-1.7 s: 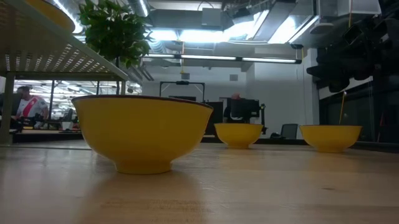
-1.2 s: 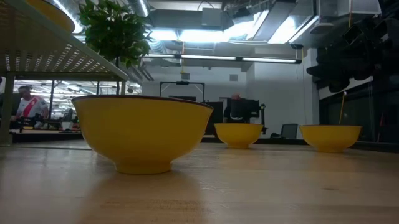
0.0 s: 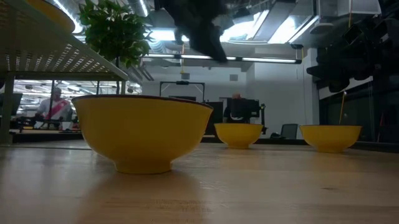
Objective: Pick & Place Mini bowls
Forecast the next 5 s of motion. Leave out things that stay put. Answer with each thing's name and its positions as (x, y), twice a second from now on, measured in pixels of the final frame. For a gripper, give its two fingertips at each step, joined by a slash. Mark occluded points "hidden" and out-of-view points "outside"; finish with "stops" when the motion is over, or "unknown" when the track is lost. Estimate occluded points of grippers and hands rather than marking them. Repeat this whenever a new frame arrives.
yellow mini bowl: (238, 135) (238, 135) (238, 135) (238, 135) (237, 135) (234, 134) (230, 121) (228, 97) (226, 72) (209, 54) (192, 36)
left gripper: (224, 62)/(219, 59) (222, 84)/(219, 82) (220, 106)/(219, 104) (218, 128)/(219, 126) (218, 133)/(221, 132) (220, 132)/(221, 130) (220, 119)/(221, 116) (219, 94)/(220, 91) (218, 70)/(218, 66) (199, 52)/(201, 48) (181, 34)/(183, 30)

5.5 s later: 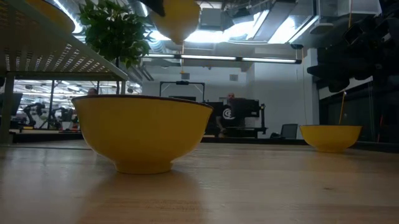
yellow mini bowl: (175, 18) (148, 0) (122, 0) (108, 0) (92, 6) (75, 1) (52, 0) (37, 0) (28, 0) (27, 0) (36, 0)

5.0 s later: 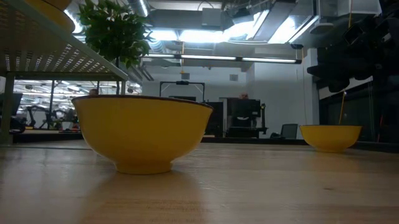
yellow mini bowl: (36, 0) (41, 0) (43, 4) (44, 7) (44, 12) (43, 16) (42, 18) (39, 18) stops
yellow mini bowl: (32, 24) (32, 24) (33, 25) (34, 25) (37, 25) (40, 25) (42, 26) (37, 26) stops

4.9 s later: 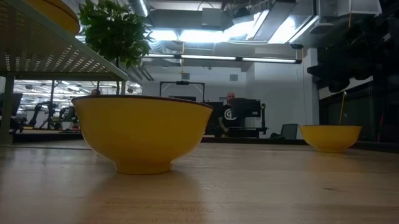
left gripper: outside outside (99, 19)/(95, 17) (110, 46)/(107, 43) (114, 61)/(112, 58) (113, 70)/(111, 69) (114, 79)/(111, 78) (115, 86)/(112, 86) stops

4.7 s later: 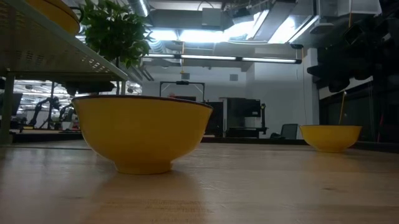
yellow mini bowl: (330, 138) (330, 138) (330, 138) (330, 138) (330, 138) (330, 138) (330, 138) (329, 137) (319, 135) (290, 128) (255, 108)
right gripper: (307, 71)/(309, 70) (311, 73)/(312, 71) (296, 75)/(295, 72) (282, 81)/(280, 78) (289, 99)/(294, 98) (300, 119)/(308, 116) (310, 132)/(315, 127) (316, 138)/(317, 134) (305, 133)/(307, 130) (284, 125)/(287, 122) (261, 105)/(262, 101)

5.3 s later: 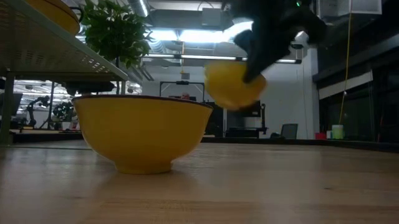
yellow mini bowl: (235, 84) (200, 25) (181, 4) (173, 0) (171, 0) (168, 0) hidden hidden hidden hidden hidden
left gripper: (115, 86)/(112, 86) (115, 86)/(112, 86) (115, 86)/(112, 86) (116, 85)/(112, 84) (116, 82)/(113, 82) (117, 80)/(113, 79) (123, 32)/(119, 31) outside outside outside outside
right gripper: (246, 82)/(246, 77) (210, 25)/(211, 20) outside outside outside outside outside outside outside outside outside

